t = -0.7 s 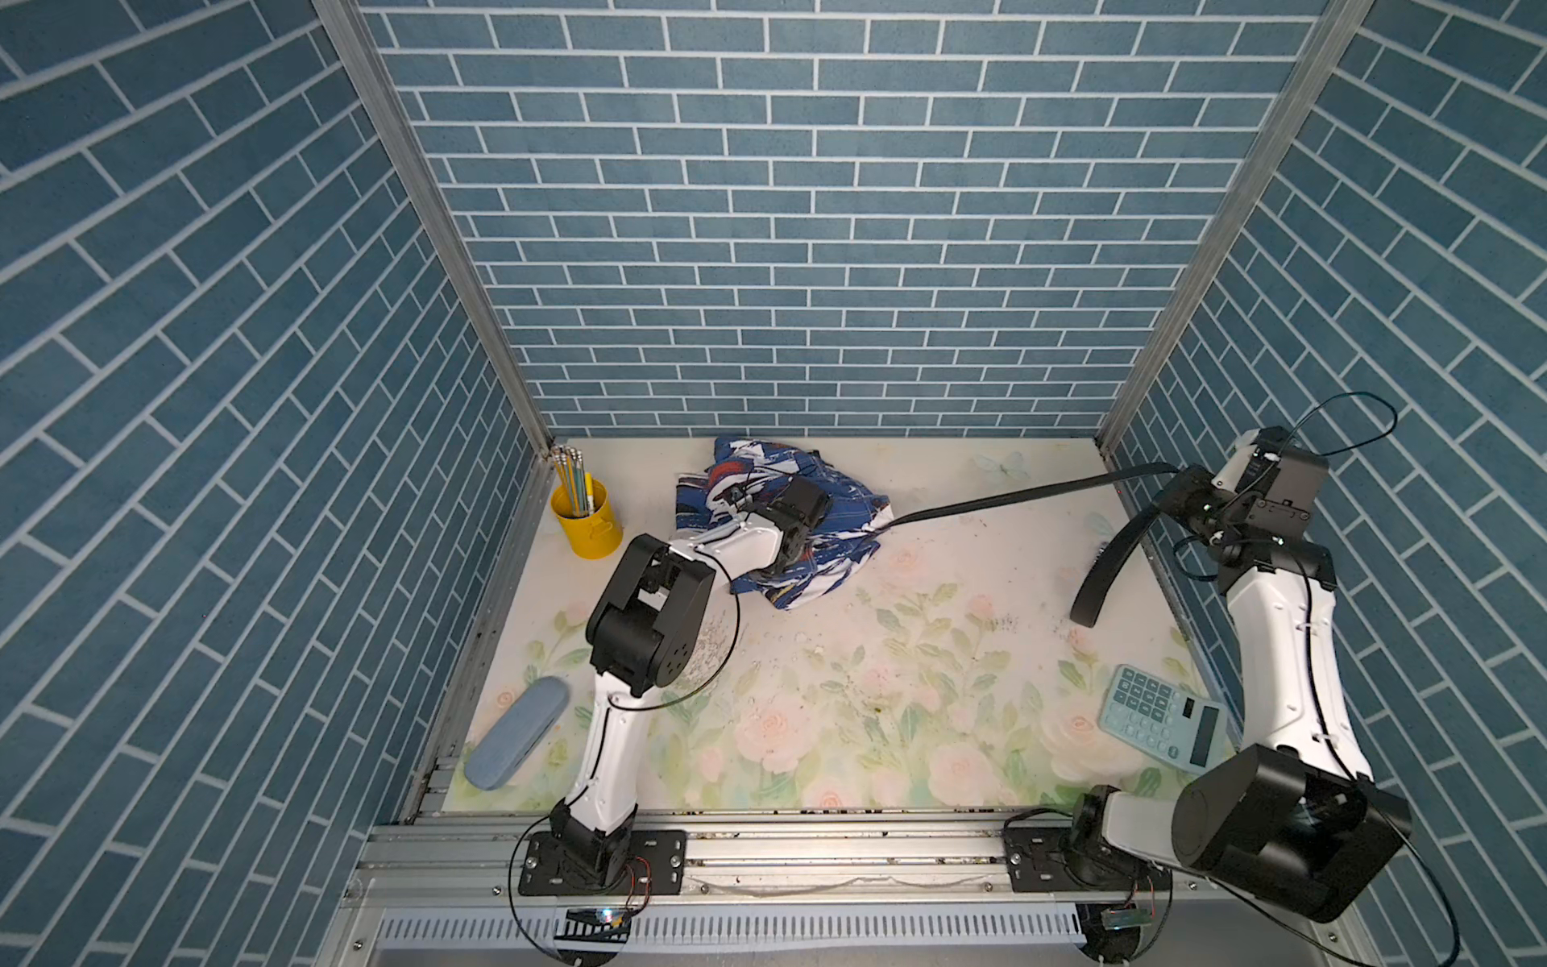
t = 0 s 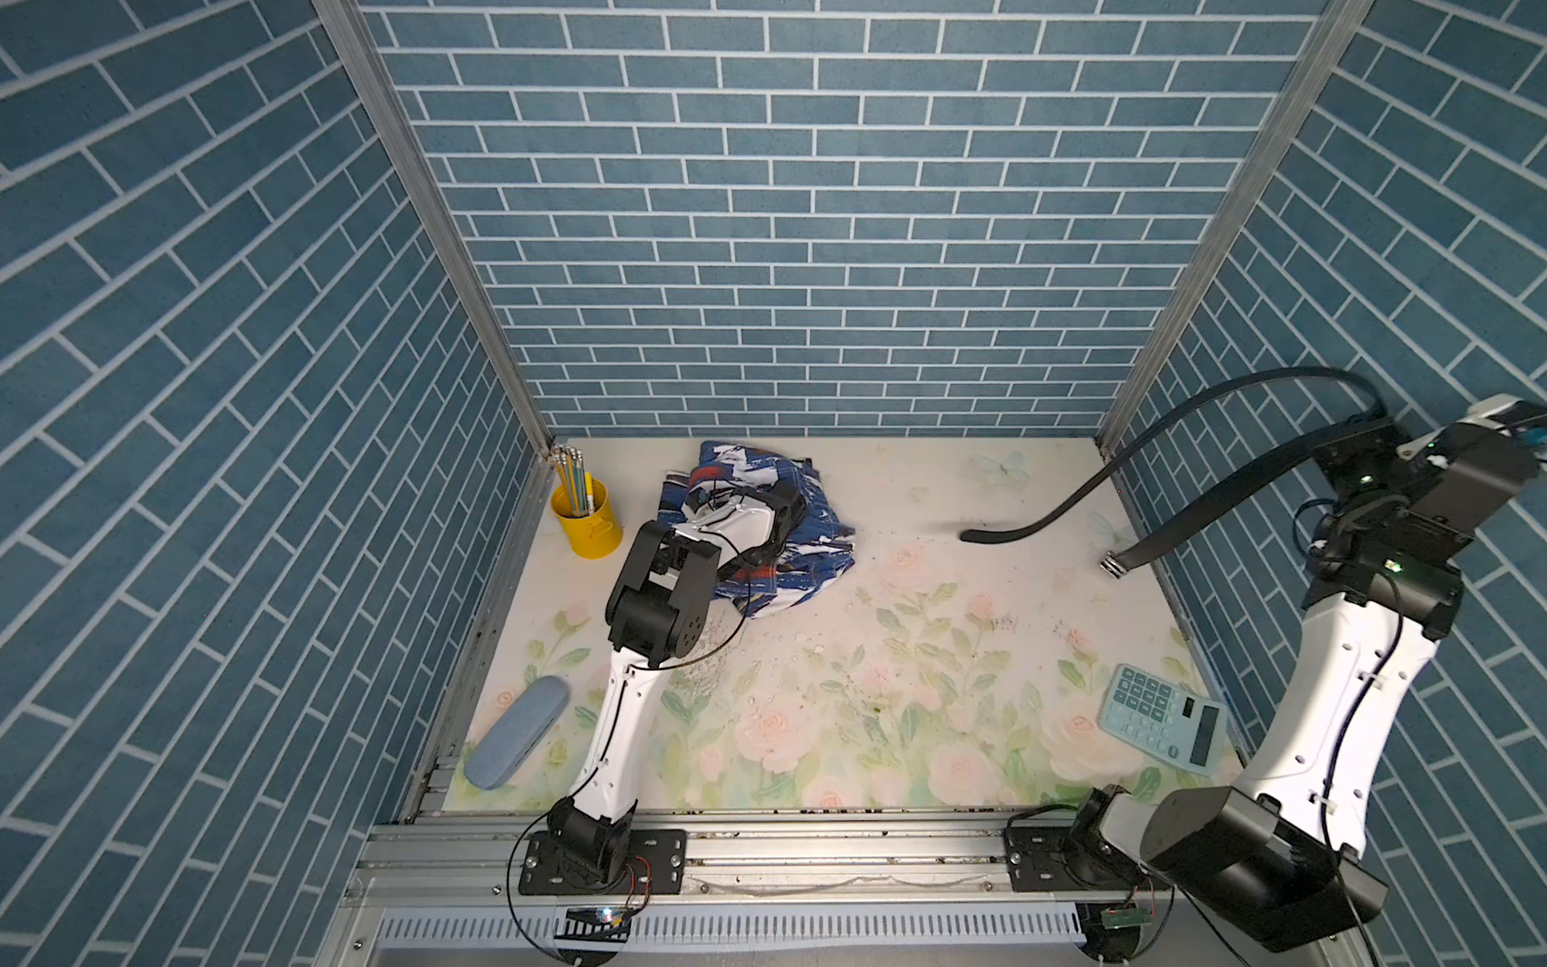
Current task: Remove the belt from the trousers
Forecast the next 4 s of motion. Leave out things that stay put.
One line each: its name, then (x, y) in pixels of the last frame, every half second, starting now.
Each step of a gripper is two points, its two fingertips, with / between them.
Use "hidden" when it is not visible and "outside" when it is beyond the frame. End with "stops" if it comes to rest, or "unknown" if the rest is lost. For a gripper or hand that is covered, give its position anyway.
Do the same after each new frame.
black belt: (1264, 418) (1173, 432) (1082, 446) (991, 459) (986, 488) stops
left gripper: (778, 546)/(764, 554) (786, 536)/(776, 549) (793, 525)/(788, 544) (800, 515)/(800, 539) (793, 527)/(793, 563) (689, 563)/(731, 579) (603, 588)/(678, 587) (586, 572)/(664, 567) (583, 571)/(660, 563)
right gripper: (1334, 438)/(1329, 452) (1231, 467)/(1226, 481) (1128, 497)/(1123, 510) (1025, 527)/(1020, 539) (1003, 525)/(996, 537) (1025, 574)/(1065, 582) (1038, 606)/(1116, 611) (1022, 574)/(1102, 579) (1010, 568)/(1090, 573)

